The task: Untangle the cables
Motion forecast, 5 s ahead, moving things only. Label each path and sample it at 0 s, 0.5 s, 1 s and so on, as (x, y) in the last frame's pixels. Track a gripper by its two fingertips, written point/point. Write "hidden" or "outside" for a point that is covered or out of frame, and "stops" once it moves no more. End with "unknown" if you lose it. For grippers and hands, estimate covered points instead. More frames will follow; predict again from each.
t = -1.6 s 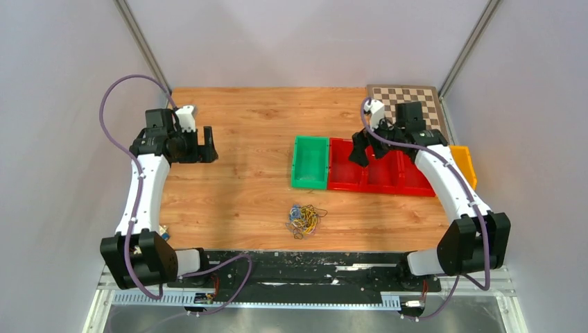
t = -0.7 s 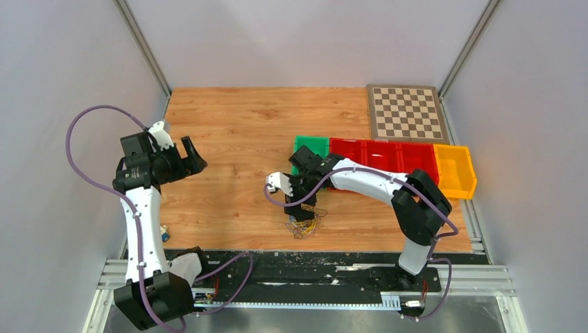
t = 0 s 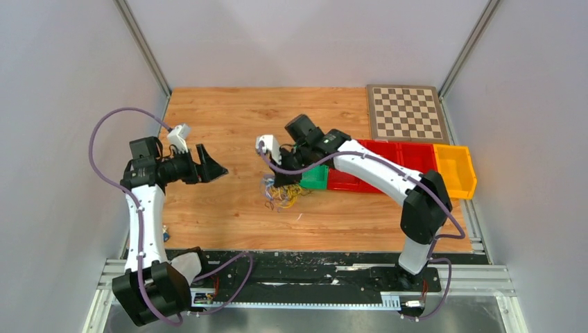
blue cable: (270, 185) (267, 179) (267, 176) (263, 173) (245, 173) (227, 185) (249, 192) (271, 193) (270, 194) (255, 196) (262, 195)
white cable: (277, 194) (274, 190) (271, 186) (264, 182) (248, 180) (226, 190) (248, 196) (270, 199) (268, 200) (252, 202) (259, 202)
pink cable: (277, 195) (274, 190) (271, 187) (265, 181) (249, 180) (228, 190) (249, 196) (271, 199) (269, 200) (254, 202) (261, 202)
thin red cable: (282, 196) (279, 192) (276, 188) (270, 183) (255, 180) (233, 190) (255, 198) (277, 200) (274, 201) (258, 204) (266, 204)
yellow cable bundle: (288, 194) (284, 191) (280, 188) (274, 184) (259, 182) (236, 193) (258, 200) (282, 202) (279, 204) (261, 206) (269, 207)
thin black cable: (288, 195) (285, 191) (284, 188) (282, 183) (270, 180) (245, 183) (268, 193) (292, 200) (292, 201) (284, 202) (291, 206)
robot's left gripper: (211, 171)/(227, 170) (255, 181)/(263, 191) (267, 188)/(267, 188) (270, 188)/(270, 188) (235, 183)/(235, 183) (202, 193)/(202, 193) (244, 198)/(244, 198) (266, 195)/(266, 195) (262, 200)/(262, 200) (243, 206)/(243, 206) (255, 201)/(255, 201)
robot's right gripper: (277, 186)/(277, 185) (268, 177)/(268, 176) (284, 186)/(289, 174) (288, 181)/(289, 179) (345, 178)/(345, 177) (424, 176)/(424, 175) (344, 183)/(355, 162) (279, 198)/(281, 176) (282, 159)/(282, 158) (346, 92)/(347, 91) (298, 179)/(305, 153)

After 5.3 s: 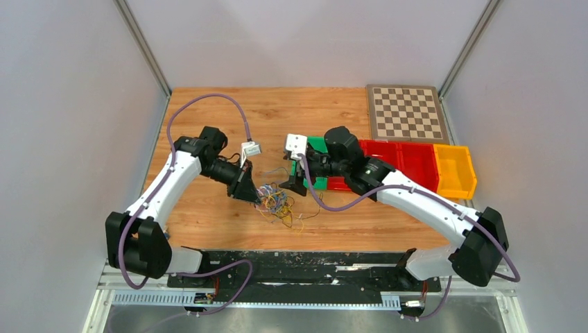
blue cable: (270, 192) (274, 186) (268, 158) (271, 155) (278, 143) (327, 125) (399, 158) (465, 129) (460, 143) (451, 166) (450, 169)
white cable: (269, 201) (273, 194) (270, 187) (284, 210) (280, 208) (269, 207) (264, 205) stops
pink cable: (270, 201) (274, 194) (271, 188) (285, 210) (282, 208) (271, 206) (265, 205) stops
thin red cable: (276, 203) (279, 198) (276, 193) (291, 209) (288, 205) (278, 202) (273, 201) stops
yellow cable bundle: (280, 206) (286, 202) (279, 194) (296, 208) (292, 203) (282, 199) (276, 197) stops
thin black cable: (298, 207) (300, 202) (299, 212) (297, 224) (302, 221) (296, 218) stops
robot's left gripper: (262, 203)/(262, 203) (265, 193)/(265, 195) (249, 158)/(259, 172) (255, 169)/(267, 177) (273, 201)/(282, 204) (266, 202)/(266, 202) (259, 200)/(259, 200) (259, 200)/(259, 200) (258, 200)/(258, 200) (258, 198)/(258, 198) (261, 194)/(261, 194)
robot's right gripper: (280, 185)/(284, 159) (271, 169)/(271, 168) (267, 142)/(268, 140) (263, 131)/(263, 130) (261, 122)/(261, 121) (310, 103)/(311, 102) (438, 110)/(439, 109) (488, 116)/(489, 116) (475, 133)/(476, 133) (457, 146)/(477, 142) (334, 172)/(343, 152)

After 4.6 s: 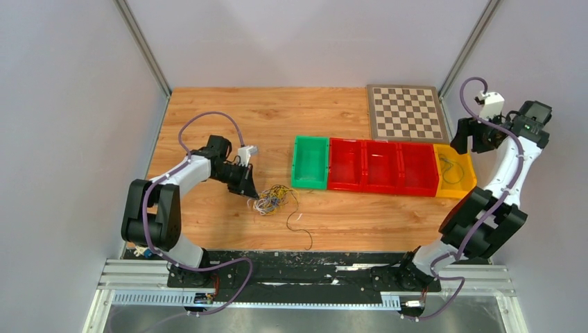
white cable: (263, 204) (264, 206) (265, 208) (266, 209) (266, 209) (266, 209) (266, 209) (266, 209) (263, 205) (258, 193) (232, 149)
pink cable: (265, 204) (266, 206) (266, 207) (267, 207) (267, 207) (267, 207) (267, 207) (267, 207) (264, 204) (263, 200) (240, 167)
thin red cable: (272, 200) (273, 203) (275, 206) (275, 208) (275, 208) (275, 208) (275, 208) (275, 208) (271, 208) stops
yellow cable bundle: (275, 197) (277, 201) (278, 205) (277, 209) (277, 209) (277, 209) (277, 209) (277, 209) (274, 209) (270, 211) (269, 212)
thin black cable: (294, 217) (295, 220) (296, 223) (293, 226) (293, 226) (293, 226) (293, 226) (293, 226) (296, 226) (306, 220) (309, 213)
robot's left gripper: (259, 198)/(259, 198) (261, 193)/(261, 193) (264, 199)/(264, 199) (257, 202)/(260, 201) (250, 198)/(255, 199) (253, 206)/(256, 214) (254, 211)/(257, 221) (254, 204)/(258, 215) (256, 211)/(257, 211) (247, 170)/(247, 170) (198, 84)/(198, 84)
robot's right gripper: (450, 144)/(472, 139) (322, 182)/(329, 161) (271, 206)/(275, 185) (275, 209)/(278, 196) (275, 210)/(278, 197) (275, 210)/(278, 197) (275, 210)/(278, 198) (275, 211)/(279, 198) (274, 210)/(277, 200) (274, 206)/(275, 205) (273, 205)/(274, 204)

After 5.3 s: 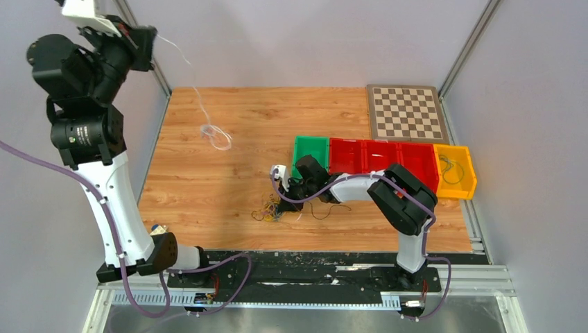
white cable: (207, 115) (188, 129) (253, 170) (233, 178) (232, 178) (230, 178) (234, 174) (239, 173) (240, 174) (229, 183) (223, 187)
pink cable: (210, 132) (188, 141) (268, 185) (261, 188) (257, 187) (254, 186) (250, 170) (252, 163) (267, 148) (303, 114) (341, 101)
robot's left gripper: (154, 24)/(154, 24) (179, 60)/(179, 60) (209, 131)/(209, 131) (185, 160)/(206, 158) (210, 160)/(226, 159) (214, 164)/(229, 163) (237, 167)/(247, 167) (248, 166)/(249, 166) (228, 170)/(228, 170) (206, 184)/(206, 184) (198, 191)/(198, 191)
robot's right gripper: (279, 211)/(279, 210) (280, 220)/(284, 205) (274, 194)/(279, 176) (266, 177)/(272, 168) (263, 181)/(269, 173) (259, 176)/(259, 175) (252, 159)/(253, 158) (253, 160)/(253, 159) (277, 137)/(277, 136) (310, 101)/(311, 100) (352, 77)/(353, 77)

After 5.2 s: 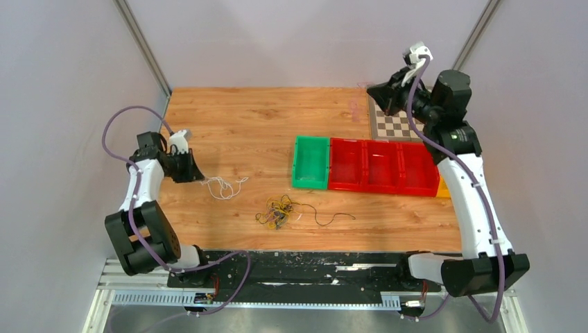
white cable: (222, 187) (245, 158) (275, 136) (304, 138) (314, 143) (311, 155) stops
pink cable: (356, 102) (408, 152) (414, 161) (415, 163) stops
thin red cable: (277, 213) (277, 213) (277, 213) (277, 213) (277, 213) (277, 213) (277, 213) (277, 213) (276, 213) (270, 202) (255, 164)
thin black cable: (312, 215) (312, 215) (312, 215) (312, 215) (312, 215) (312, 215) (312, 215) (312, 215) (312, 217) (297, 225) (276, 227)
robot's left gripper: (205, 178)/(205, 178) (232, 137)/(232, 137) (258, 101)/(258, 101) (297, 105)/(297, 105) (303, 123)/(303, 123) (275, 147)/(285, 155) (263, 198)/(270, 202) (267, 206)/(270, 210) (271, 210)/(271, 210) (266, 187)/(266, 187) (230, 112)/(230, 112)
robot's right gripper: (370, 89)/(370, 89) (423, 137)/(424, 136) (424, 158)/(425, 158) (426, 154)/(428, 154) (415, 152)/(433, 149) (356, 152)/(371, 138) (296, 206)/(300, 190) (284, 206)/(289, 196) (281, 211)/(287, 201) (279, 210)/(282, 205) (280, 210)/(282, 204)

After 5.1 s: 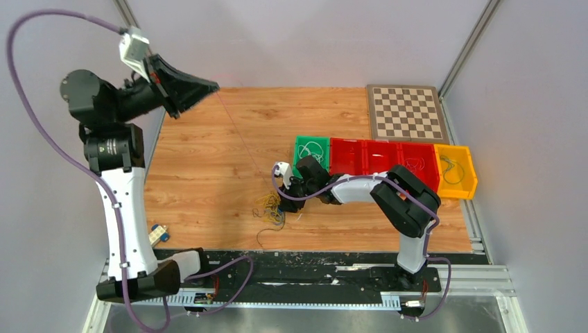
thin red cable: (250, 152) (197, 45) (228, 91) (254, 120) (260, 127) (273, 122) (300, 136) (327, 165) (319, 156) (305, 141) (301, 127)
thin black cable: (271, 226) (277, 227) (284, 229) stops
robot's left gripper: (217, 84)/(217, 84) (174, 5)/(174, 5) (211, 62)/(211, 62) (252, 99)/(252, 99) (256, 95)/(256, 95) (252, 94)/(252, 94) (295, 126)/(295, 126) (297, 115)/(297, 115) (296, 113)/(296, 113) (287, 108)/(287, 108) (299, 137)/(299, 137)
robot's right gripper: (280, 210)/(282, 204) (280, 211)/(283, 204) (267, 188)/(273, 164) (262, 140)/(270, 114) (262, 140)/(265, 125) (276, 113)/(276, 112) (295, 81)/(296, 80) (329, 138)/(345, 115) (308, 167)/(317, 141) (306, 143)/(307, 142) (315, 109)/(316, 108)

